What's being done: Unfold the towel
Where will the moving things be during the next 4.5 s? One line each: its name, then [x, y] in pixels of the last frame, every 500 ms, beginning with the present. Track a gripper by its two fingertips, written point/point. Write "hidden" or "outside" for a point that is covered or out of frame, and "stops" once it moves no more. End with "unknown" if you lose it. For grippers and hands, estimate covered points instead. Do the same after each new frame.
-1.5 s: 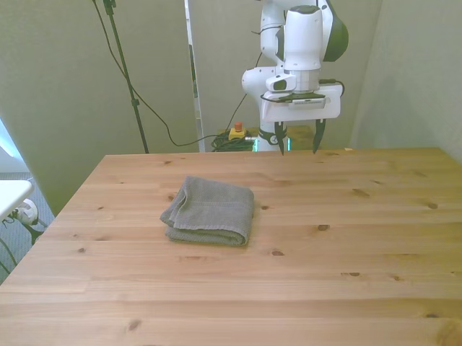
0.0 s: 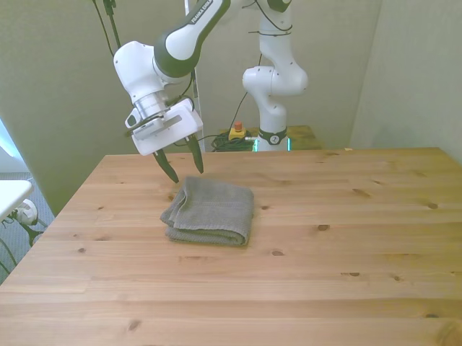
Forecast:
gray towel: [210, 212] [210, 212] [210, 212] [210, 212] [210, 211] [213, 210] [231, 213] [259, 216] stops
gripper: [176, 179]/[198, 171] [184, 184]/[206, 173] [181, 187]/[203, 176] [185, 188]/[201, 179] [190, 186]/[196, 183] [199, 171]/[199, 171] [273, 163]/[273, 163] [311, 177]/[311, 177] [306, 180]/[310, 177] [290, 172]/[311, 164]

